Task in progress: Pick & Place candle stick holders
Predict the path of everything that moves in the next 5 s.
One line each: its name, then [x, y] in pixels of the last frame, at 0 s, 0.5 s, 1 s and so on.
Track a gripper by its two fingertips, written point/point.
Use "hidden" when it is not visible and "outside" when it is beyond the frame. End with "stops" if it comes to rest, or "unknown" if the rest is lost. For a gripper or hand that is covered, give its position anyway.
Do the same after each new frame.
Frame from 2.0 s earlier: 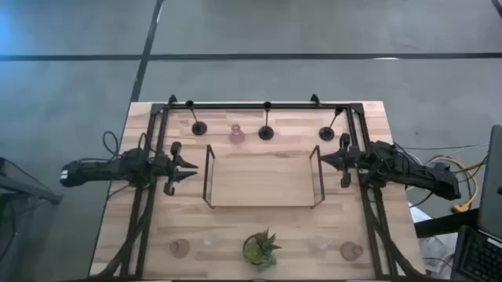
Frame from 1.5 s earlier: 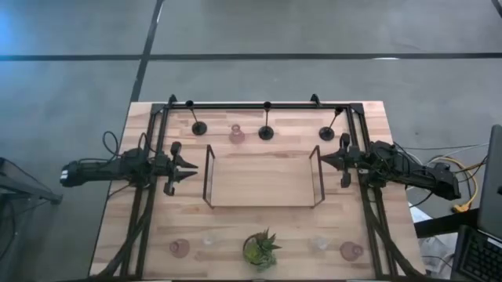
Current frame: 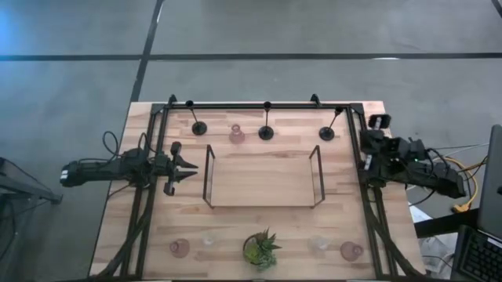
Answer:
black candlestick holder: [267, 122] [267, 122] [267, 122] [267, 122] [267, 122] [270, 123] [270, 141] [272, 142] [268, 160] [266, 175] [265, 186]
robot's right gripper: [356, 130]/[356, 130] [312, 126]/[312, 126] [283, 120]/[283, 120] [270, 117]/[270, 116] [262, 117]/[264, 111] [268, 118]/[268, 117] [274, 134]/[274, 134] [274, 135]/[274, 134] [268, 156]/[268, 156] [265, 173]/[265, 173] [263, 181]/[263, 180]

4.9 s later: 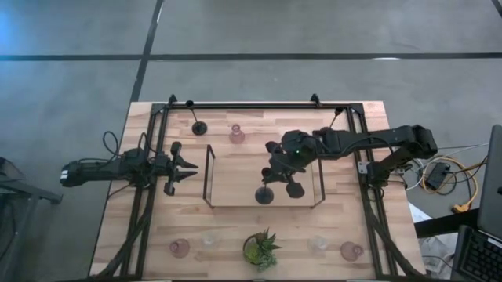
robot's right gripper: [263, 182]/[263, 181] [262, 181]/[262, 181] [263, 185]/[263, 185] [264, 186]/[264, 185] [267, 189]/[265, 180] [283, 178]/[281, 169] [307, 141]/[309, 133] [332, 118]/[335, 114] [336, 113]/[338, 110] [332, 114]/[334, 110] [336, 112]/[339, 108]

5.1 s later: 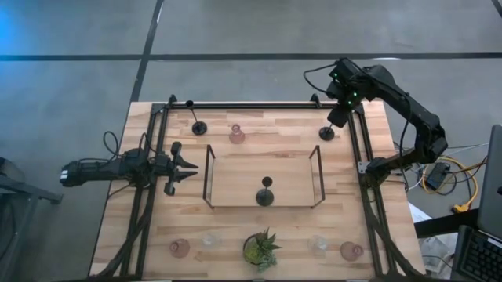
black candlestick holder: [331, 125] [330, 124] [329, 124] [327, 123] [314, 117] [300, 123] [294, 139] [299, 154] [307, 158] stops
robot's right gripper: [337, 112]/[340, 108] [335, 117]/[337, 113] [336, 120]/[336, 119] [334, 114]/[334, 114] [320, 108]/[320, 108] [304, 117]/[304, 117] [303, 131]/[303, 130] [309, 145]/[309, 145] [315, 149]/[315, 149] stops

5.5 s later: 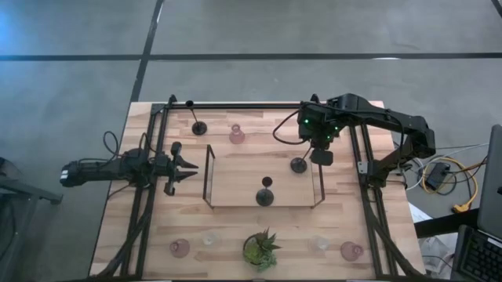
robot's right gripper: [312, 148]/[312, 147] [311, 152]/[312, 145] [313, 156]/[314, 145] [312, 154]/[313, 143] [311, 158]/[312, 147] [310, 160]/[311, 150] [312, 161]/[312, 150] [312, 158]/[313, 148] [312, 158]/[313, 148] [312, 154]/[312, 153] [312, 152]/[312, 152]

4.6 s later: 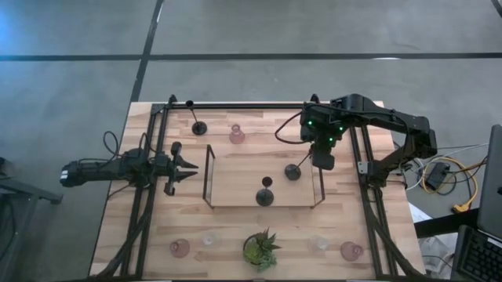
robot's right gripper: [312, 154]/[312, 154] [313, 151]/[313, 150] [313, 145]/[313, 145] [310, 141]/[310, 141] [312, 138]/[312, 138] [319, 139]/[319, 139] [319, 140]/[319, 140] [318, 145]/[318, 137] [316, 149]/[316, 137] [311, 128]/[313, 117] [318, 121]/[319, 114]

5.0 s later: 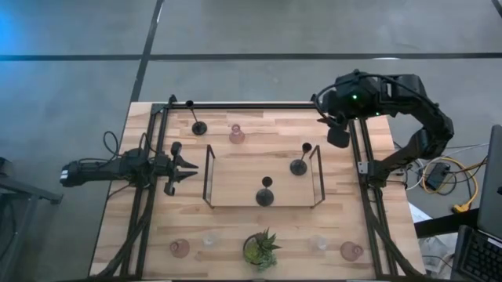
robot's left gripper: [198, 168]/[197, 173] [198, 168]/[197, 173] [198, 168]/[197, 173] [198, 168]/[197, 173] [198, 168]/[197, 173] [198, 168]/[197, 173] [198, 168]/[197, 173] [198, 168]/[197, 173] [188, 143]/[188, 148] [180, 113]/[183, 118] [187, 95]/[191, 99]
robot's right gripper: [318, 121]/[319, 114] [333, 129]/[333, 129] [328, 145]/[328, 145] [341, 153]/[341, 153] [347, 151]/[347, 151] [346, 151]/[346, 151] [346, 147]/[346, 147] [346, 142]/[346, 142] stops

